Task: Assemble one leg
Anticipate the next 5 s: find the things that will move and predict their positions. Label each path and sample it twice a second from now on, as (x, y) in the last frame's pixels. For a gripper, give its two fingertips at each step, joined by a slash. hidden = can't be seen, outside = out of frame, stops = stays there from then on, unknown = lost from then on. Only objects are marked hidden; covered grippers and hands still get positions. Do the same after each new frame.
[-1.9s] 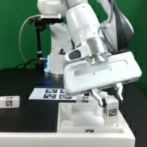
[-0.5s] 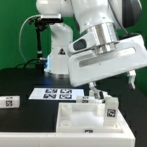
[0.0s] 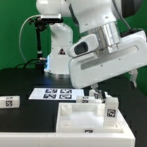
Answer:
gripper: (106, 98)/(130, 90) (106, 99)/(131, 92) (96, 105)/(119, 97) (106, 99)/(133, 93) (102, 102)/(129, 95) (103, 108)/(129, 104) (103, 108)/(130, 105) (104, 109)/(129, 108) (102, 107)/(129, 110) (105, 109)/(128, 111) (109, 110)/(121, 111)

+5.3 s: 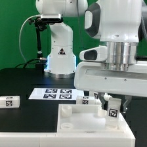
gripper: (108, 110)/(120, 112) (108, 111)/(116, 115) (107, 109)/(122, 115) (102, 106)/(129, 108) (102, 111)/(127, 108) (108, 110)/(120, 110) (109, 109)/(119, 112) (106, 108)/(124, 113) (99, 109)/(126, 110) (104, 112)/(126, 108) (110, 111)/(121, 110)

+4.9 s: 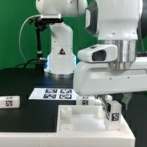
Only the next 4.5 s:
gripper: (109, 111)/(121, 110) (107, 110)/(119, 112) (107, 109)/(116, 113) (105, 109)/(132, 111) (103, 114)/(125, 110) (107, 113)/(120, 111) (108, 112)/(119, 113) (109, 111)/(119, 114) (110, 110)/(118, 114) (114, 111)/(114, 115)

